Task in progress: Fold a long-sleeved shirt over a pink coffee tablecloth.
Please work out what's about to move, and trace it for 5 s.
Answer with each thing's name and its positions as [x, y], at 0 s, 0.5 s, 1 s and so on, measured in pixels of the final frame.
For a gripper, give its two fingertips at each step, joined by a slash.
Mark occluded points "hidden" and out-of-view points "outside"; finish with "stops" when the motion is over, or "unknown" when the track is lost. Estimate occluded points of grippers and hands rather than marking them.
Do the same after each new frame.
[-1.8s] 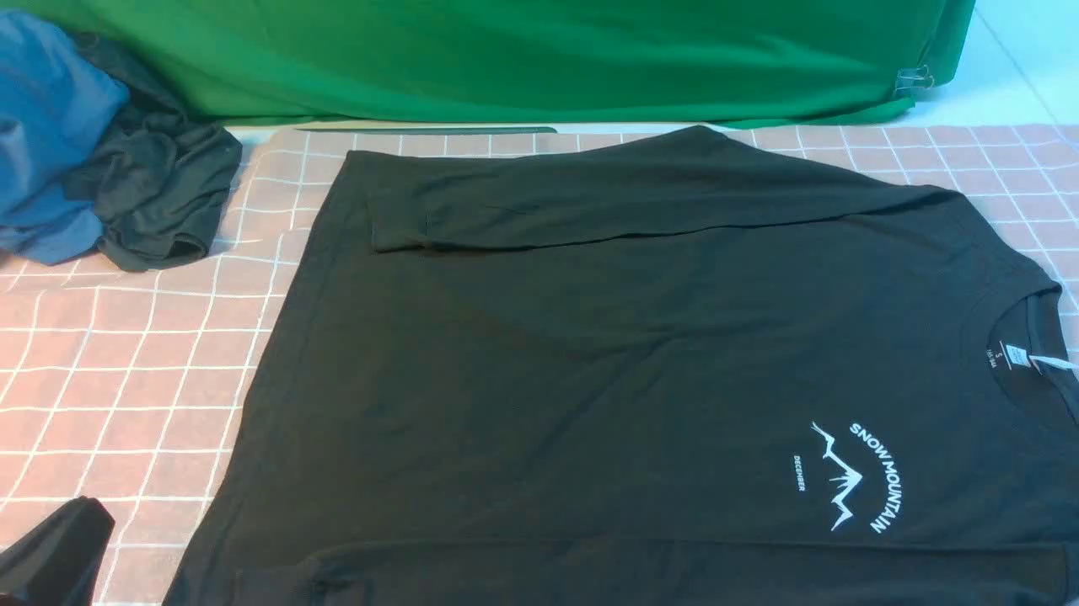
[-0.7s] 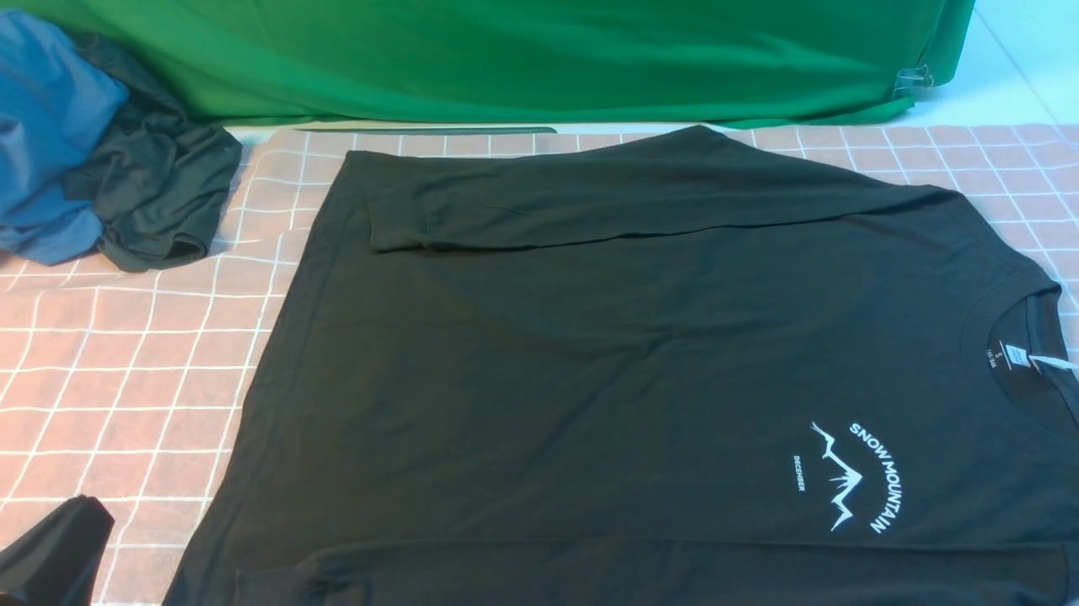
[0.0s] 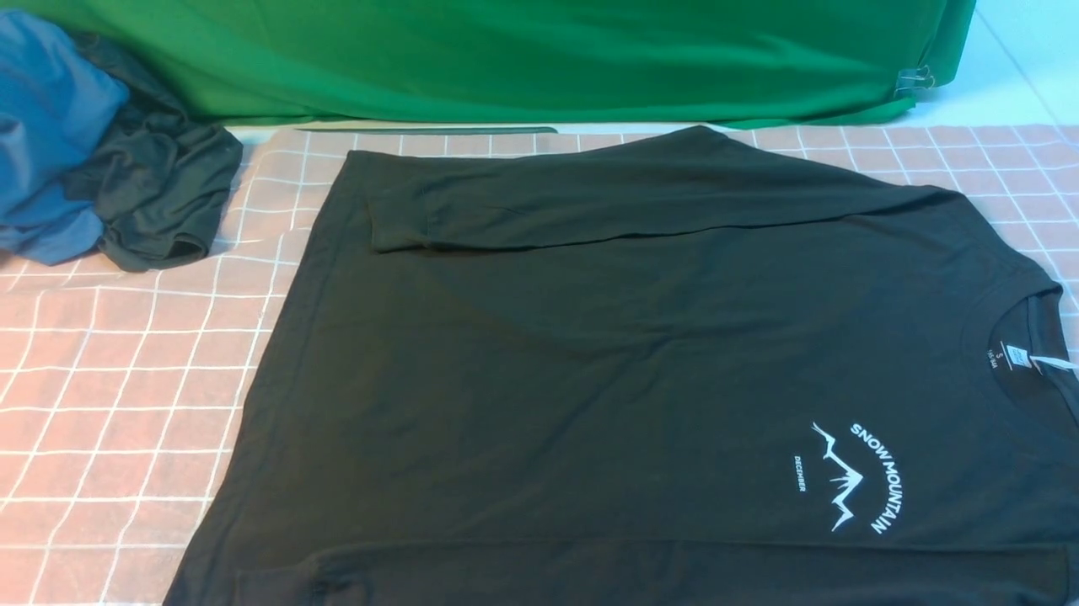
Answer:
dark long-sleeved shirt: [632, 387] [632, 387] [632, 387] [632, 387] [632, 386] [631, 385] [631, 384] [625, 376] [620, 370] stops
robot's left gripper: outside [227, 469]/[229, 468] [320, 562]/[322, 562] [247, 558]/[307, 564] [239, 590]/[311, 600] outside [289, 407]/[295, 407] [313, 268]/[319, 269] [334, 260]/[340, 262] [338, 233]/[361, 240] [340, 166]/[392, 165]

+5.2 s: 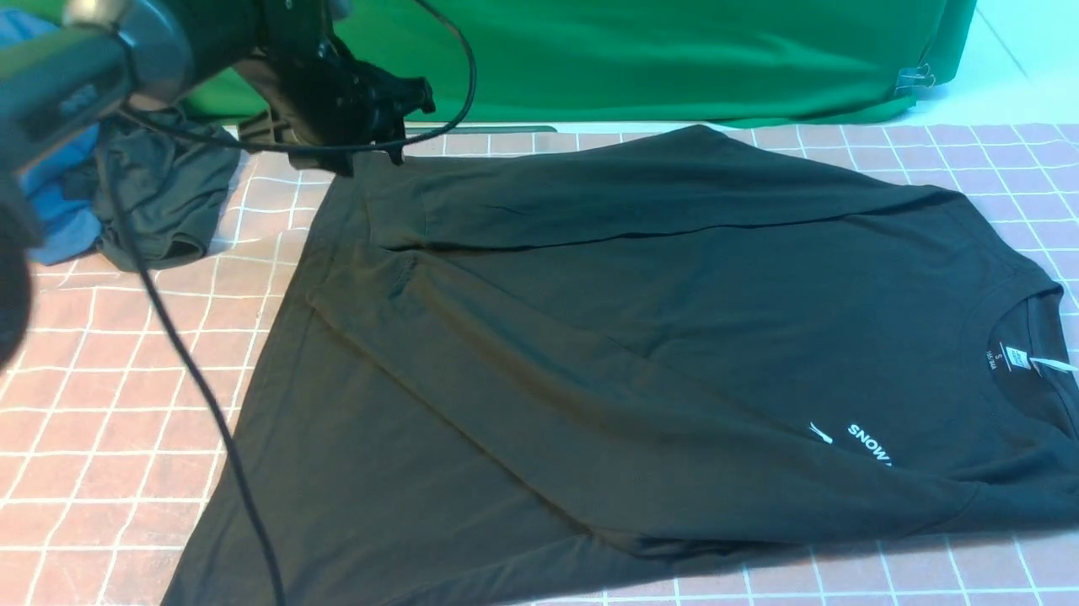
robot's left gripper: [354, 165]/[399, 156] [370, 232]/[410, 223] [390, 218]/[395, 218] [382, 148]/[387, 147] [375, 143]/[381, 142] [348, 279]/[354, 278] [322, 309]/[328, 308] [266, 332]/[299, 331] [347, 318]/[389, 316] [413, 334]/[430, 333] [418, 361]/[432, 360]
robot's right gripper: outside outside outside outside outside outside outside outside outside [965, 251]/[970, 250] [888, 277]/[892, 276]

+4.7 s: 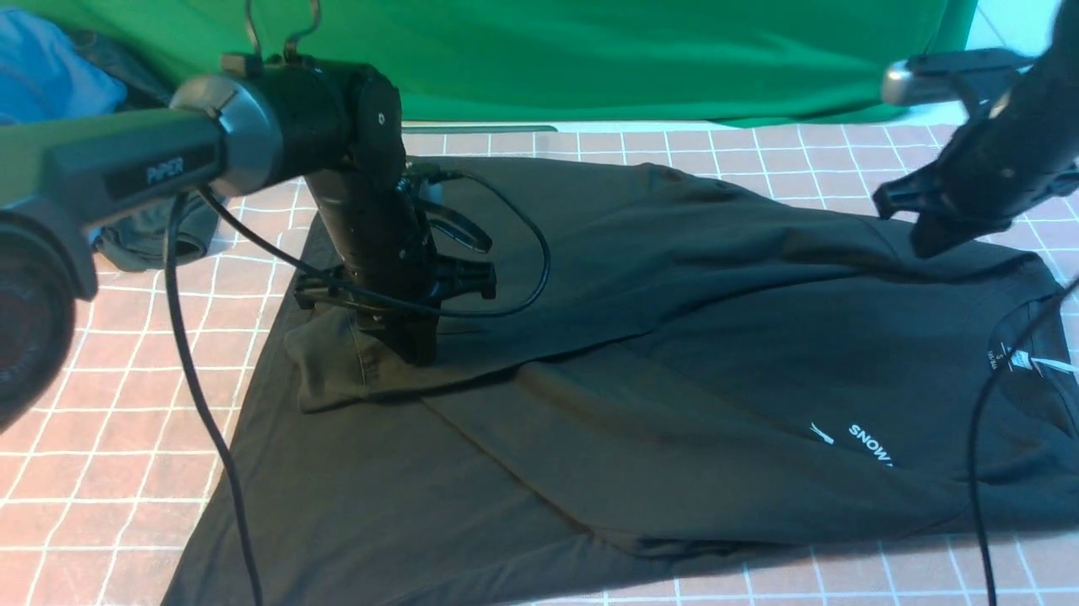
robot's left gripper: [418, 354]/[432, 353] [418, 360]/[432, 360] [417, 362]/[431, 362] [401, 366]/[416, 367] [446, 364]/[478, 370] [445, 354]/[499, 381] [460, 371]/[463, 372] [435, 357]/[437, 357] [430, 363]/[431, 363] [431, 363]/[432, 364] [396, 349]/[428, 365]
robot's right gripper: [918, 248]/[922, 247] [874, 279]/[878, 278] [874, 200]/[878, 200] [916, 222]/[921, 221] [884, 218]/[889, 218] [878, 217]/[883, 217] [878, 216]/[883, 216] [876, 216]/[884, 216] [871, 236]/[879, 236] [856, 216]/[865, 216] [868, 182]/[878, 182]

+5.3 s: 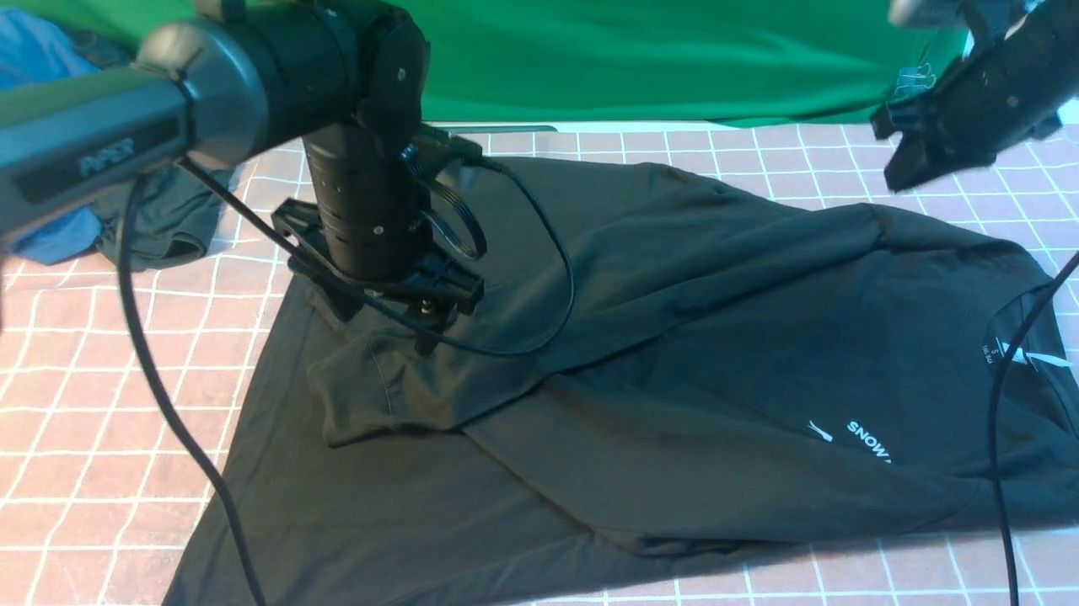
robot's left gripper: [358, 311]/[426, 344] [364, 257]/[435, 262] [414, 316]/[475, 322] [419, 315]/[422, 315] [397, 288]/[408, 290] [297, 286]/[318, 287] [232, 520]/[253, 517] [188, 565]/[274, 549] [248, 547]/[301, 532] stops
robot's right gripper: [888, 185]/[898, 185] [879, 218]/[896, 218] [876, 213]/[894, 214] [875, 211]/[895, 212] [875, 211]/[895, 212] [914, 197]/[938, 197] [1001, 403]/[1028, 401] [1019, 484]/[1047, 480] [1030, 515]/outside [965, 506]/[1036, 498] [1003, 504]/[1008, 503]

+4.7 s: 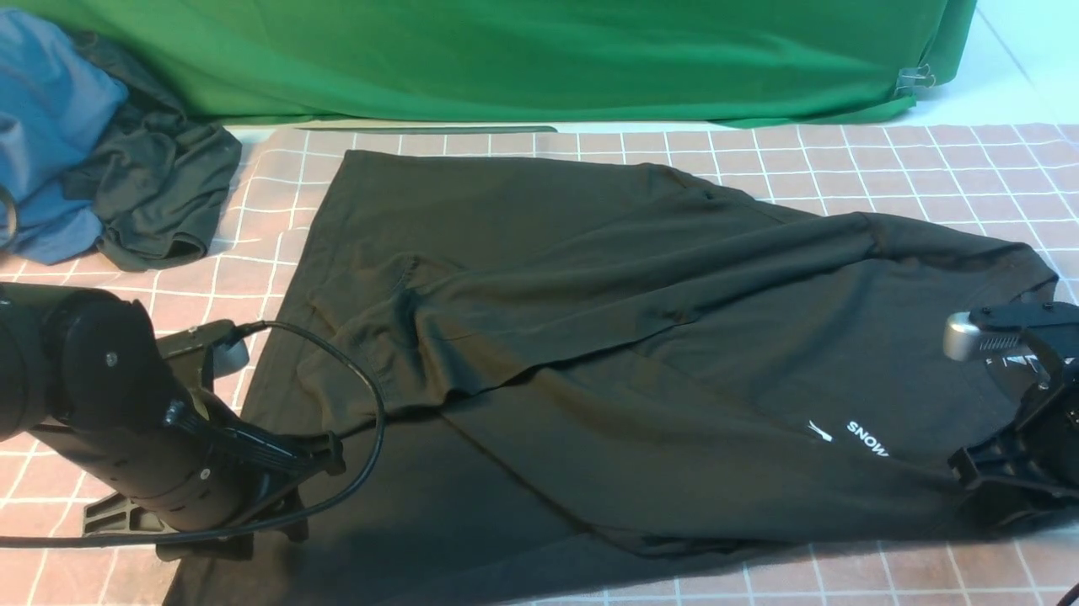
dark long-sleeved shirt: [609, 382] [609, 382] [609, 382] [609, 382] [609, 382] [609, 382] [609, 382] [612, 384] [624, 394] [632, 401] [632, 402]
robot's left gripper: [251, 541]/[302, 527] [252, 540]/[302, 527] [253, 537]/[303, 523] [253, 536]/[303, 523] [254, 535]/[303, 523] [258, 539]/[308, 526] [258, 539]/[308, 527] [258, 538]/[308, 527] [256, 544]/[306, 533] [225, 593]/[279, 584] [157, 600]/[239, 595]
robot's right gripper: [987, 513]/[1002, 511] [1024, 513]/[1029, 512] [1025, 501]/[1051, 497] [971, 524]/[1034, 503] [999, 520]/[1003, 518] [996, 491]/[1012, 486] [935, 516]/[984, 498] [994, 506]/[1002, 502] [1059, 521]/[1067, 516] [1055, 510]/[1069, 503] [1029, 518]/outside

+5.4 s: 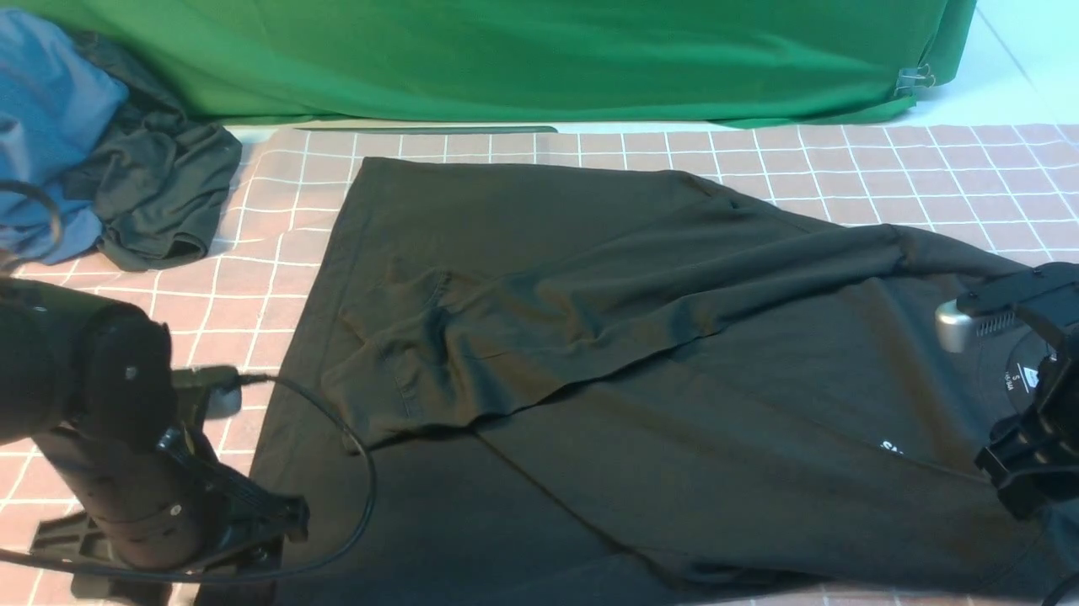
dark long-sleeved shirt: [632, 402] [632, 402] [632, 402] [632, 402] [639, 373] [647, 337] [652, 315] stops
robot's left gripper: [168, 596]/[264, 588] outside [203, 549]/[208, 549] [212, 537]/[217, 536] [229, 453]/[234, 452] [237, 339]/[242, 337] [295, 259]/[299, 258] [304, 270]/[308, 268] stops
robot's right gripper: [1017, 504]/outside [1017, 508]/outside [987, 604]/[1053, 578] [970, 600]/[1028, 559] [1007, 510]/[1013, 505] [992, 415]/[999, 411] [945, 336]/[951, 333] [877, 264]/[927, 250] [746, 352]/[783, 327] [730, 363]/[776, 326] [709, 312]/[760, 278]

